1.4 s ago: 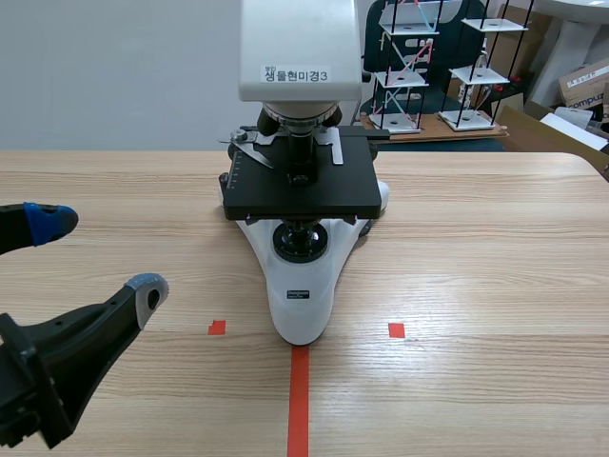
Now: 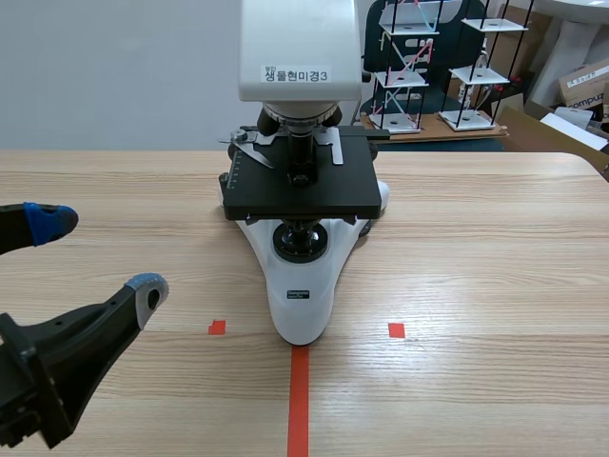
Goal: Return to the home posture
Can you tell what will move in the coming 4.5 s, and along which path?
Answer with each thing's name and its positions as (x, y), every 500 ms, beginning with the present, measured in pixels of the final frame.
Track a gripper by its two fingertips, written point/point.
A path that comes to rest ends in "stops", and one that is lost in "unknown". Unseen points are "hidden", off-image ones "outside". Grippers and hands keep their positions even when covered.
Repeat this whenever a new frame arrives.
robot's right gripper: outside outside outside outside (519, 181)/(599, 121) (500, 276)/(573, 194) stops

